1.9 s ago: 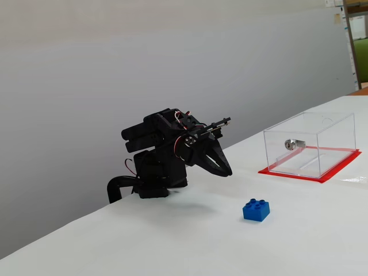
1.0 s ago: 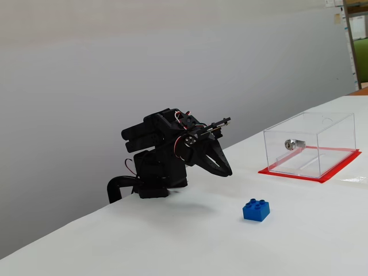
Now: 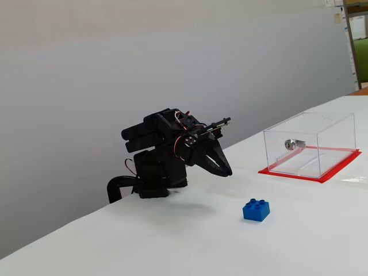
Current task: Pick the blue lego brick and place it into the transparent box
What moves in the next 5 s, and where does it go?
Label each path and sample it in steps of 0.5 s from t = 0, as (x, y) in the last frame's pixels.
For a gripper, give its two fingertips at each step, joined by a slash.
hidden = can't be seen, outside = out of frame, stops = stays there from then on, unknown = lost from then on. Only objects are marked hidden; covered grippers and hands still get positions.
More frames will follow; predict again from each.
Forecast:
black robot gripper: (227, 175)/(231, 174) (227, 175)/(231, 174) (227, 175)/(231, 174) (227, 175)/(231, 174) (227, 175)/(231, 174) (227, 176)/(231, 174) (224, 172)/(229, 170) (221, 161)/(225, 159) (215, 122)/(220, 121) (221, 91)/(227, 89) (215, 107)/(231, 101)

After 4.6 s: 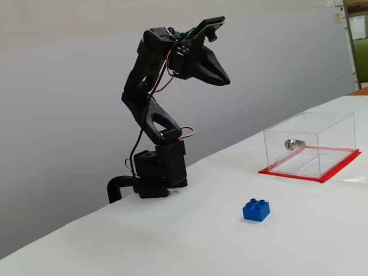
blue lego brick: (256, 210) (256, 210) (256, 210) (256, 210) (256, 210) (256, 210) (256, 211) (255, 211) (257, 210) (262, 200) (277, 148)
black robot gripper: (223, 85)/(229, 83) (213, 113)/(231, 106) (204, 141)/(234, 129) (215, 171)/(241, 161) (225, 191)/(247, 181) (232, 204)/(254, 192) (237, 214)/(257, 202) (242, 218)/(260, 206) (250, 219)/(262, 207) (256, 209)/(267, 197) (272, 155)/(282, 145)

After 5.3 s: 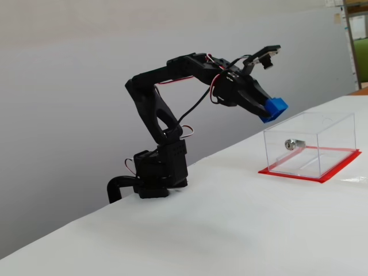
blue lego brick: (273, 110) (251, 54) (281, 54) (311, 78) (311, 83) (316, 144) (305, 155) (301, 159) stops
black robot gripper: (270, 116)/(278, 107) (248, 57)/(255, 53) (285, 56)/(282, 54) (317, 81)/(313, 78) (317, 87)/(313, 83) (319, 87)/(311, 83) (319, 87)/(311, 83) (316, 86)/(311, 83) (310, 83)/(308, 82) (293, 73)/(293, 72) (277, 64)/(278, 63)

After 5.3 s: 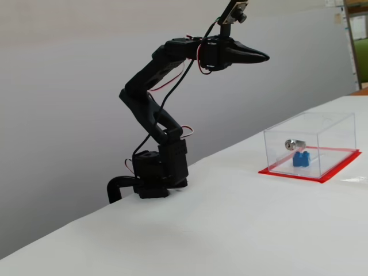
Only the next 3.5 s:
black robot gripper: (267, 59)/(269, 57) (250, 89)/(253, 88) (235, 119)/(239, 118) (235, 147)/(239, 145) (234, 164)/(238, 162) (229, 172)/(234, 170) (227, 175)/(232, 174) (227, 175)/(232, 174)

